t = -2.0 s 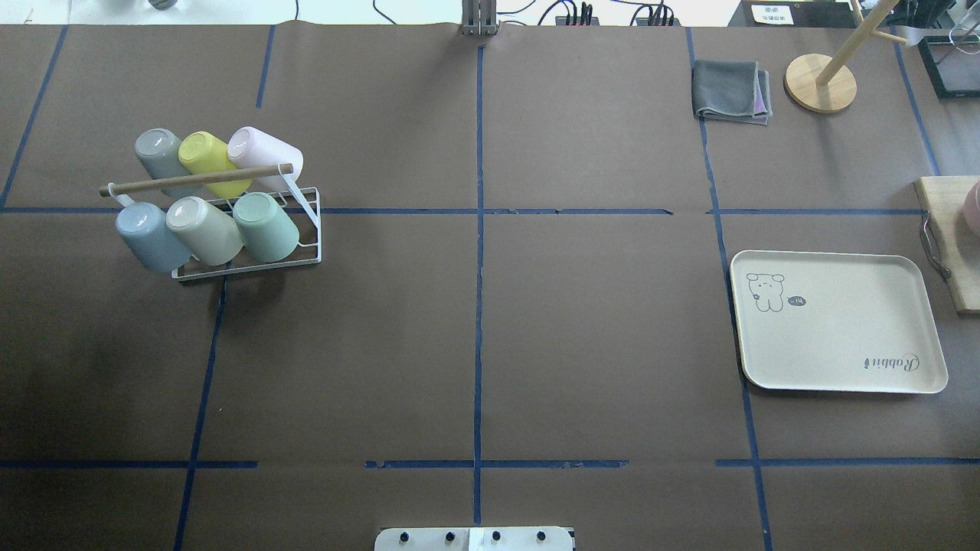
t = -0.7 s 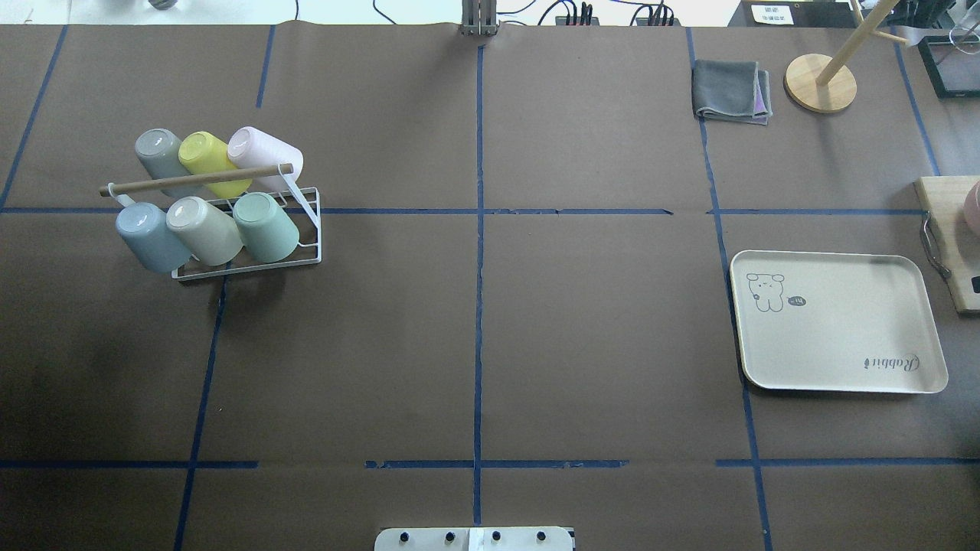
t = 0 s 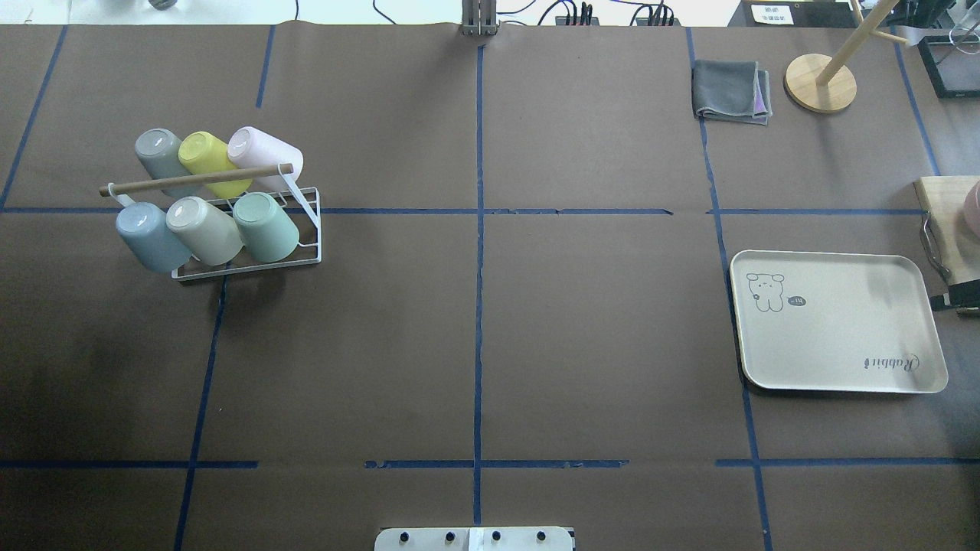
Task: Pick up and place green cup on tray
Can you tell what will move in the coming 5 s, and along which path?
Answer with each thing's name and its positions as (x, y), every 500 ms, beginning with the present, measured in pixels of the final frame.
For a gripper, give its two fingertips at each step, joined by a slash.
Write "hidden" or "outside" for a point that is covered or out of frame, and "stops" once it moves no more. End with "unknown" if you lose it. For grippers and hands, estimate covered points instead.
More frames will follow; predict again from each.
cream rabbit tray: (838, 321) (838, 321) (838, 321) (839, 324) (830, 323) (796, 309) (703, 270) (590, 252) (530, 278) (470, 303) (473, 314)
robot's right gripper: (927, 317)/(967, 321) (923, 330)/(956, 332) (925, 334)/(949, 336) (933, 336)/(939, 337) (932, 335)/(934, 335) (903, 318)/(905, 318) (800, 278)/(802, 279) (666, 261)/(668, 262) (580, 303)/(582, 304) (572, 323)/(574, 323) (575, 329)/(577, 329)

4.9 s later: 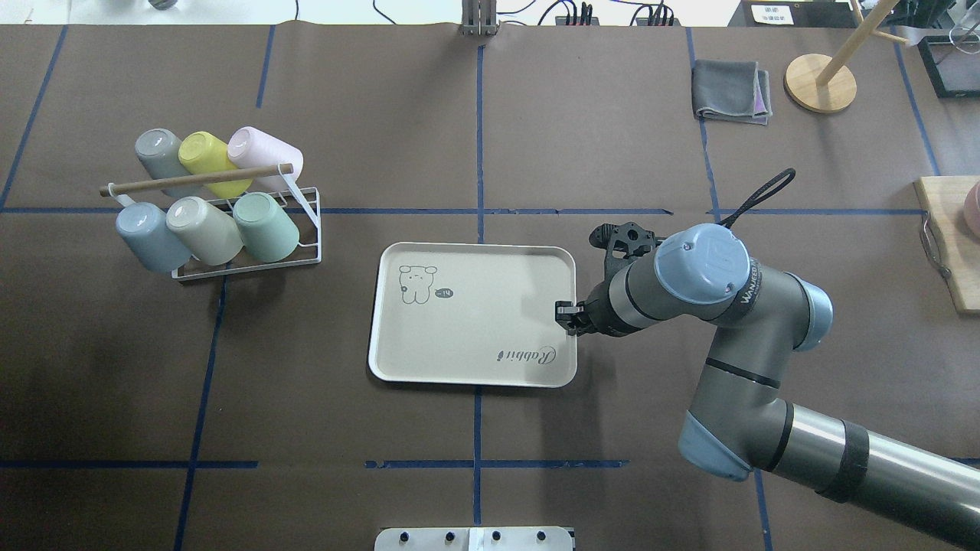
robot's left gripper: outside outside outside outside outside outside outside outside (20, 13)/(64, 73) (172, 73)/(197, 142) (230, 117)/(229, 190)
robot's right gripper: (574, 328)/(576, 328) (575, 328)/(582, 329) (590, 287)/(637, 291) (707, 211)/(767, 202) (910, 184)/(967, 159) outside outside outside outside outside outside

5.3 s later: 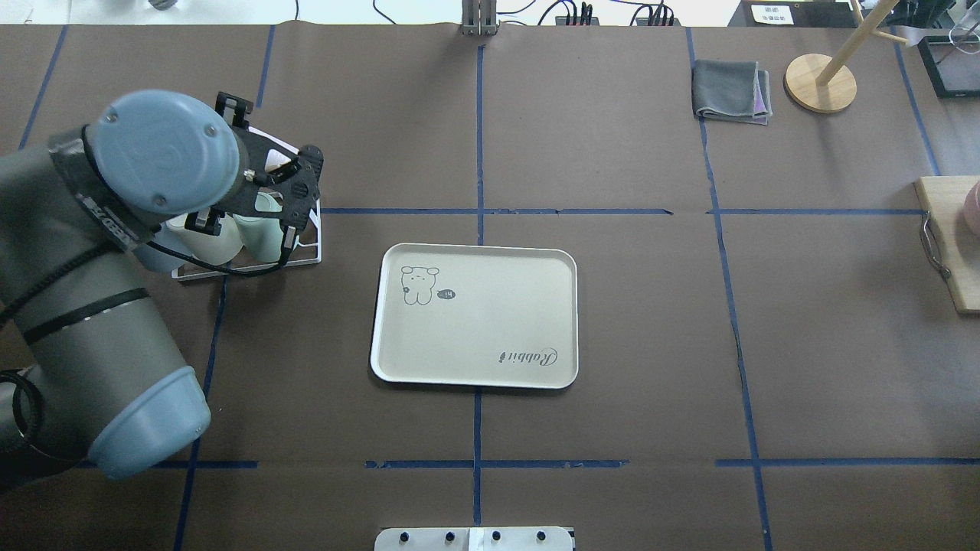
robot's left gripper: (242, 139)/(216, 205) (244, 163)/(197, 218) (258, 186)/(206, 235) (271, 205)/(220, 251) (274, 210)/(223, 253) (279, 211)/(229, 252) (287, 213)/(239, 252) (289, 215)/(242, 253) (291, 217)/(245, 255) (289, 217)/(248, 253) (283, 216)/(253, 243)

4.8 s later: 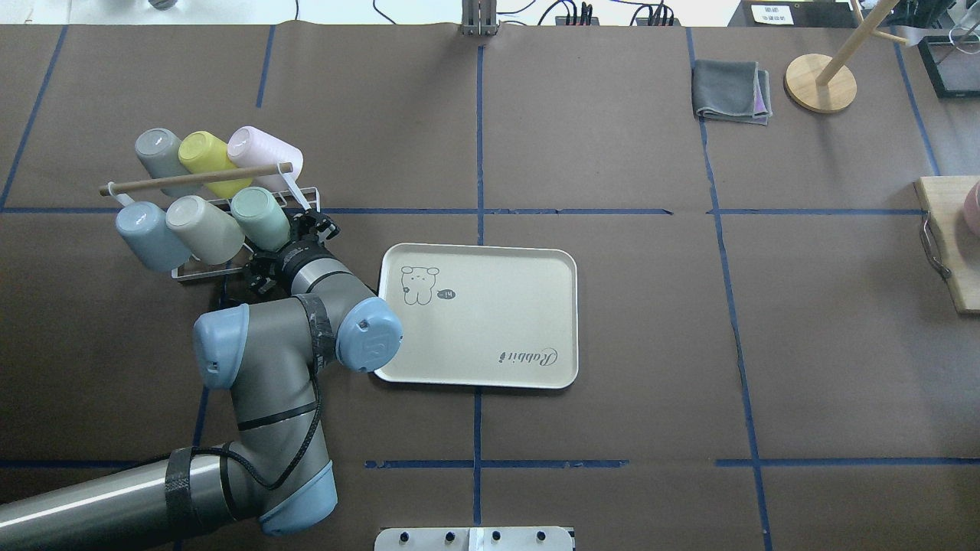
green cup: (262, 220) (259, 213) (253, 205) (244, 195) (235, 179) hidden hidden hidden hidden hidden (465, 251)
robot's left gripper: (283, 218)/(252, 245) (282, 211)/(252, 238) (279, 204)/(247, 232) (273, 196)/(240, 225) (261, 165)/(224, 196) (252, 157)/(232, 202) (293, 171)/(306, 221) (356, 180)/(388, 220) (420, 196)/(457, 220) (446, 206)/(478, 227) (463, 229)/(494, 254)

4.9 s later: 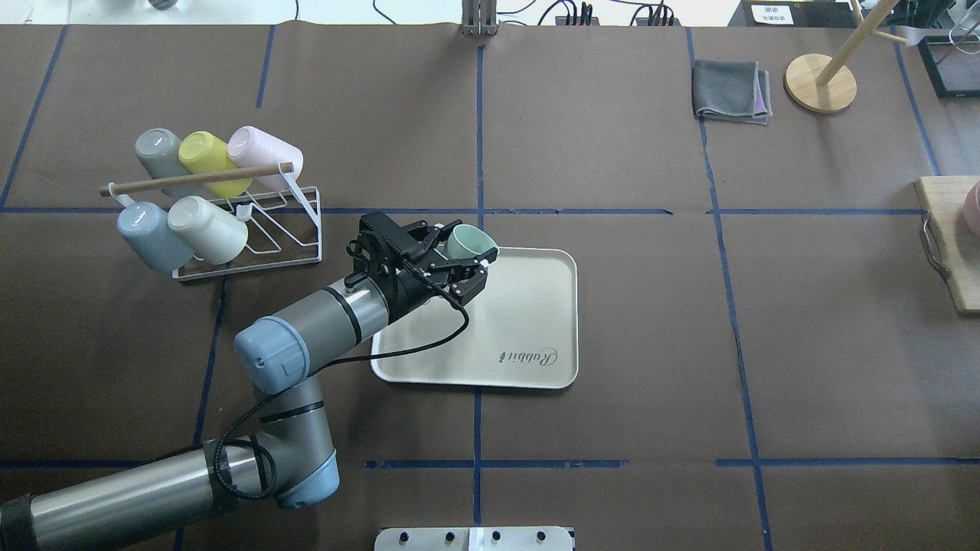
green cup: (465, 249) (463, 258) (461, 267) stops
robot's left gripper: (462, 225)/(494, 249) (463, 243)/(495, 271) (456, 247)/(488, 276) (454, 246)/(488, 276) (454, 247)/(488, 277) (453, 246)/(488, 278) (452, 246)/(488, 279) (452, 243)/(492, 279) (449, 201)/(491, 241) (393, 146)/(436, 190) (308, 98)/(355, 144)

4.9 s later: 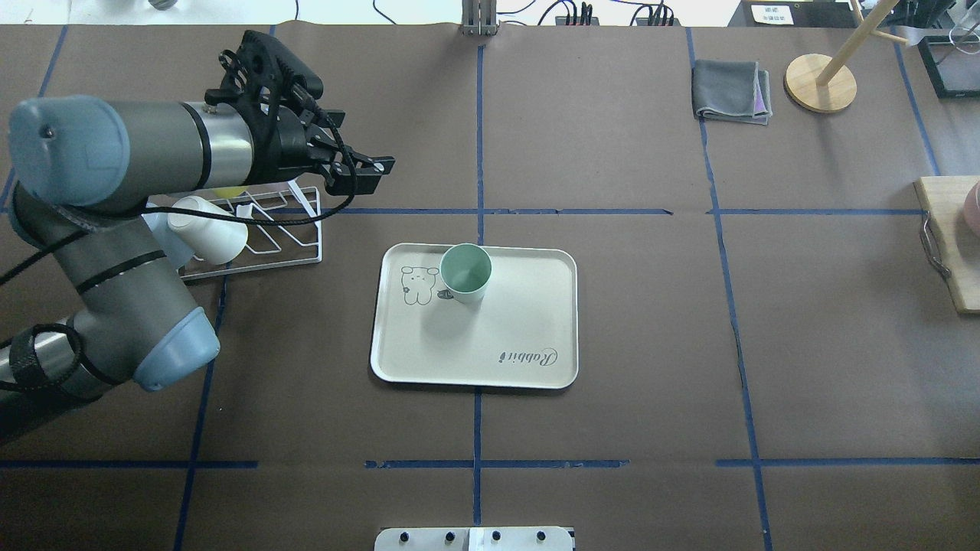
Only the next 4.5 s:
robot's left gripper: (327, 110)/(374, 153) (193, 40)/(238, 97) (15, 5)/(71, 64) outside outside outside outside stops

